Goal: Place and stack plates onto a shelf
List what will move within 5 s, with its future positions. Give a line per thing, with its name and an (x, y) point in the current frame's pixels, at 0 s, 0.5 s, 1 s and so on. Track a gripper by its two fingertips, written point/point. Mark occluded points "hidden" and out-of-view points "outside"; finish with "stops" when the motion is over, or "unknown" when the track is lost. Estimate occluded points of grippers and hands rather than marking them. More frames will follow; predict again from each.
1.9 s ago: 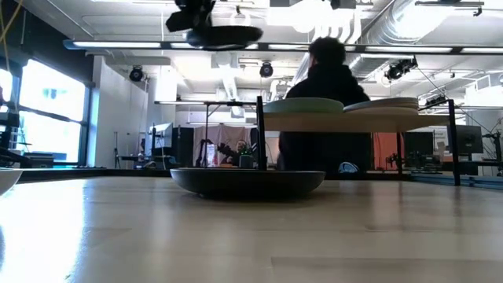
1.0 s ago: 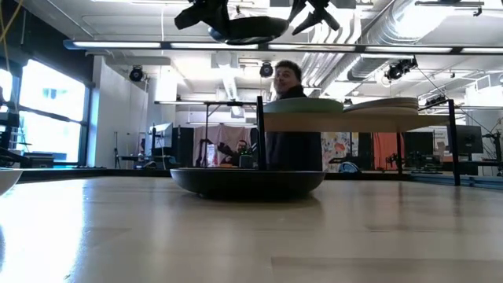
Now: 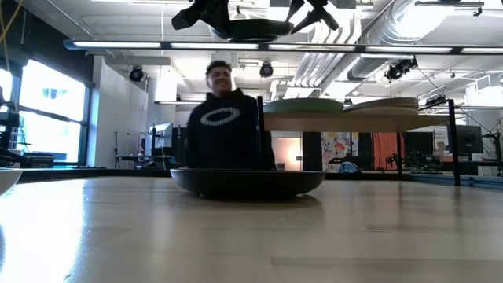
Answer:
black plate: (253, 30) (257, 25) (258, 26) (262, 34) (282, 52) (296, 76) (302, 79) (306, 62) (303, 69) (304, 93) (303, 98)
robot's left gripper: (230, 35)/(230, 35) (235, 30)/(235, 30) (236, 32)/(235, 33) (235, 30)/(232, 36) (221, 22)/(221, 29) (195, 35)/(196, 41) (179, 50)/(181, 54) (177, 52)/(180, 56) (175, 55)/(179, 59) stops
robot's right gripper: (284, 26)/(290, 32) (286, 31)/(291, 36) (287, 34)/(288, 34) (289, 36)/(289, 36) (307, 51)/(307, 51) (324, 76)/(324, 76) (327, 80)/(327, 80) (330, 68)/(330, 68) (327, 78)/(327, 78) (328, 99)/(328, 99) (325, 105)/(325, 105)

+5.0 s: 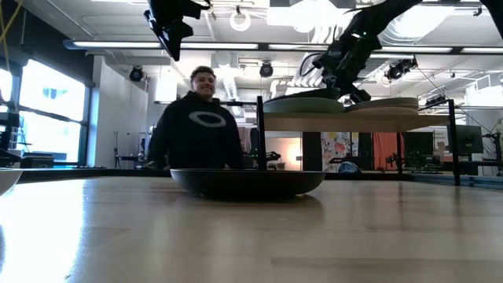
robot's left gripper: (174, 56)/(177, 60) (174, 56)/(177, 60) (174, 56)/(177, 60) (182, 62)/(186, 63) (162, 83)/(165, 84) (150, 99)/(154, 101) (149, 99)/(155, 101) (149, 100)/(156, 101) (153, 100)/(162, 100) (161, 99)/(169, 98) (163, 98)/(171, 98)
robot's right gripper: (325, 105)/(325, 105) (322, 106)/(327, 110) (332, 95)/(338, 100) (343, 75)/(350, 81) (334, 56)/(342, 63) (326, 67)/(335, 73) (332, 119)/(343, 124) (326, 155)/(337, 161) (316, 163)/(327, 169) (309, 179)/(321, 184) (311, 186)/(311, 187)

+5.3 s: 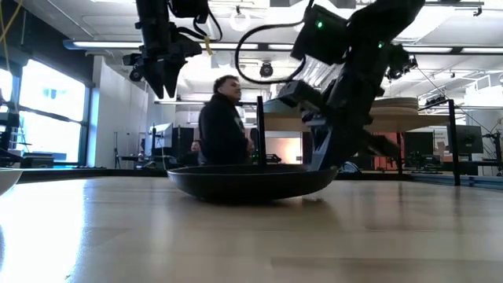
black plate: (252, 182) (266, 145) (280, 62) (292, 51) (301, 67) (301, 89) (302, 96) stops
robot's left gripper: (163, 98)/(171, 98) (162, 98)/(170, 97) (166, 96)/(172, 95) (170, 94)/(174, 96) (184, 92)/(187, 95) (180, 93)/(183, 96) stops
robot's right gripper: (315, 181)/(315, 181) (322, 144)/(322, 144) (328, 82)/(328, 82) (330, 64)/(330, 64) (332, 69)/(332, 69) (331, 95)/(331, 95) (332, 102)/(332, 102) (336, 104)/(336, 104) (333, 102)/(336, 104) (333, 94)/(338, 97) (337, 92)/(342, 95)

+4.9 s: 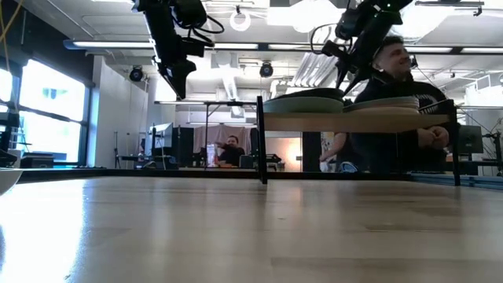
white plate: (5, 181) (5, 181) (5, 181) (5, 181) (5, 181) (5, 181) (5, 181) (5, 181) (5, 181) (4, 177) (25, 158)
robot's left gripper: (180, 95)/(183, 98) (180, 95)/(183, 98) (180, 95)/(183, 98) (179, 96)/(182, 98) (162, 104)/(165, 102) (151, 95)/(152, 91) (89, 105)/(81, 100) outside outside outside outside
robot's right gripper: (336, 94)/(341, 96) (339, 90)/(342, 92) (339, 93)/(343, 94) (340, 93)/(343, 95) (333, 85)/(336, 87) (328, 71)/(331, 74) (350, 66)/(353, 69) (357, 60)/(359, 63) stops

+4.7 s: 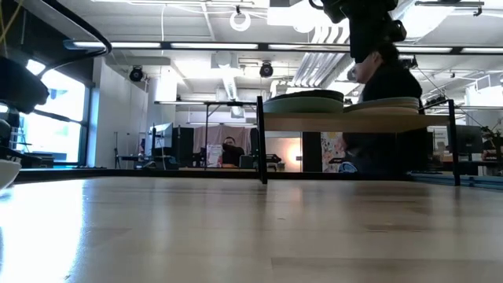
white plate: (4, 174) (39, 147) (91, 113) (176, 69) (197, 56) (196, 59) (202, 70) (207, 76) (215, 69) (225, 61) (228, 58)
robot's left gripper: outside outside (74, 115)/(74, 115) (157, 73)/(157, 73) (166, 60)/(166, 60) (166, 56)/(166, 56) (173, 66)/(173, 66) (181, 73)/(181, 73) (185, 71)/(185, 71) (197, 64)/(197, 64) (198, 63)/(199, 62)
robot's right gripper: (355, 59)/(358, 62) (354, 59)/(357, 62) (344, 60)/(346, 62) (314, 56)/(316, 58) (285, 49)/(287, 52) (271, 30)/(276, 37) (273, 19)/(277, 25) (264, 33)/(269, 38) (252, 50)/(257, 55) (253, 53)/(259, 57) (256, 55)/(257, 55)

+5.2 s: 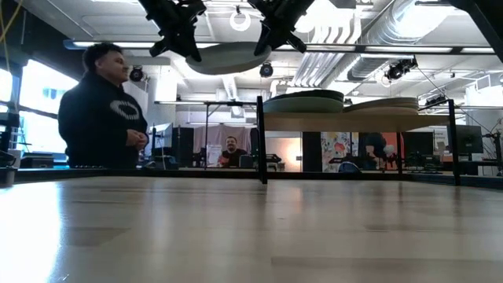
white plate: (229, 58) (232, 60) (268, 61) (296, 64) (303, 75) (302, 72) (303, 78) (304, 84) (304, 88) stops
robot's left gripper: (198, 63)/(199, 62) (198, 61)/(203, 56) (198, 40)/(203, 33) (191, 45)/(196, 39) (189, 47)/(194, 41) stops
robot's right gripper: (257, 55)/(257, 56) (260, 58)/(260, 58) (289, 50)/(289, 50) (316, 60)/(316, 60) (321, 72)/(321, 72) (326, 73)/(326, 73) (328, 86)/(328, 86) (331, 88)/(331, 88) (334, 92)/(334, 92) (333, 92)/(333, 92) (330, 90)/(334, 93)

